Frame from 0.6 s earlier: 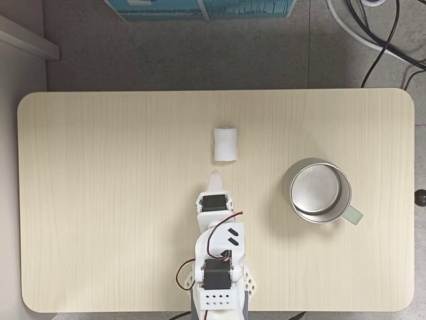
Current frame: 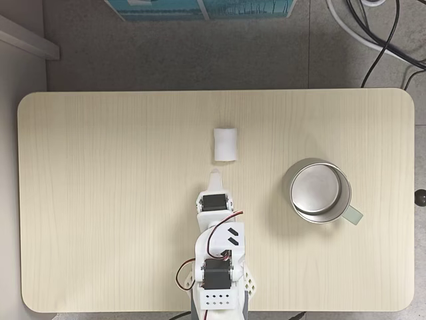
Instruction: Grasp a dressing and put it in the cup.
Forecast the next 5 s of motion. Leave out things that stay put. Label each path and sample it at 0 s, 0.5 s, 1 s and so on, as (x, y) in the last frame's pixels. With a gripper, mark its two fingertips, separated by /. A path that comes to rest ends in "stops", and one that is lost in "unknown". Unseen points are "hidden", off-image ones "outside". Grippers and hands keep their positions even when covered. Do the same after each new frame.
white gauze dressing: (226, 145) (226, 145) (226, 145) (226, 145) (226, 145) hidden hidden hidden hidden (283, 162) (314, 193)
white robot gripper: (215, 169)/(216, 172) (214, 164)/(217, 170) (212, 159)/(219, 167) (209, 150)/(225, 159) (205, 141)/(233, 150) (210, 141)/(238, 148) (216, 142)/(238, 147) (223, 144)/(233, 148) (226, 139)/(236, 145) (270, 155)/(277, 163) (311, 188)/(315, 198)

